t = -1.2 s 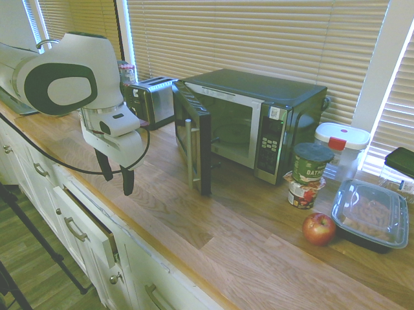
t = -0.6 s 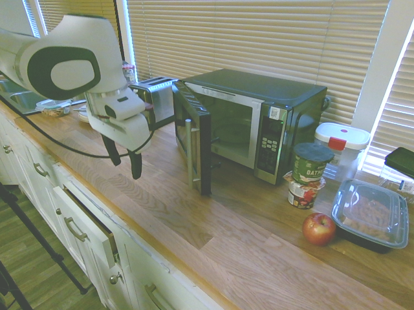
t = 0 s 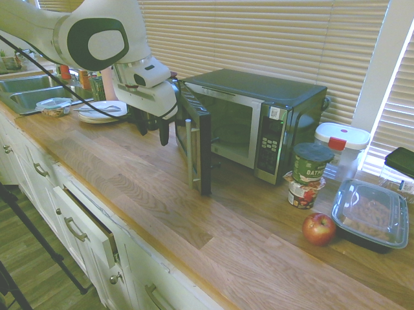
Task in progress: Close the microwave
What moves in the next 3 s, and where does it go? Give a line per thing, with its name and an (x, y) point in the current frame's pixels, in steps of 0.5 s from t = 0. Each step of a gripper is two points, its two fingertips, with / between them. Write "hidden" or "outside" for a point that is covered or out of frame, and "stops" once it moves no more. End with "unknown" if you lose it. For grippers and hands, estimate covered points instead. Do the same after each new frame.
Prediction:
black microwave door: (190, 134) (197, 133) (211, 129) (214, 128) stops
robot gripper: (144, 134)/(164, 145) (179, 125)/(199, 137) (204, 117)/(224, 126) (203, 115)/(223, 124) (197, 114)/(217, 124) (160, 143)/(179, 157) (128, 167)/(147, 184)

